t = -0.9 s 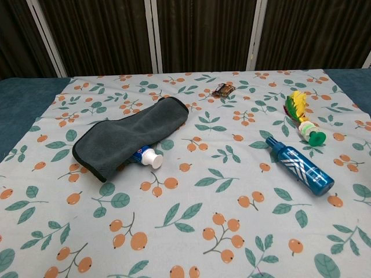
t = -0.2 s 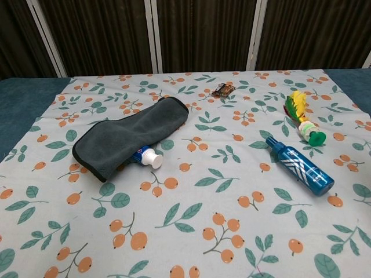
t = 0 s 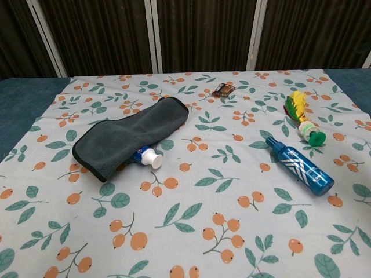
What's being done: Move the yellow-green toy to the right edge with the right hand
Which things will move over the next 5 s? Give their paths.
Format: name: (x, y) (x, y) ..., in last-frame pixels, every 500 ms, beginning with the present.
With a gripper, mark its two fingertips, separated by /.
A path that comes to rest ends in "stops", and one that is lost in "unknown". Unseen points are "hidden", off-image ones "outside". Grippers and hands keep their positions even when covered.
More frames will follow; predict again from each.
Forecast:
yellow-green feather shuttlecock toy: (303, 118) (303, 118) (303, 118) (303, 118) (302, 117) (301, 117) (301, 117) (301, 116) (299, 113) (293, 99) (308, 78)
right black two-finger gripper: outside (304, 74)/(309, 94) (300, 89)/(298, 105) (304, 96)/(300, 109) (300, 98)/(294, 110) (300, 99)/(294, 114) (301, 103)/(294, 117) (301, 106)/(294, 118) (298, 106)/(294, 113) (293, 95)/(290, 101) (308, 79)/(305, 85)

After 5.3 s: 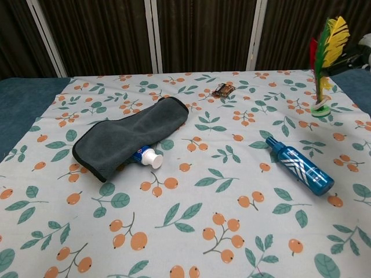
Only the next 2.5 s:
yellow-green feather shuttlecock toy: (326, 63) (359, 83) (368, 111) (364, 125) (366, 132) (369, 139)
right black two-finger gripper: (325, 68)/(322, 73) (367, 80)/(363, 84) outside (369, 118)/(365, 122) outside outside

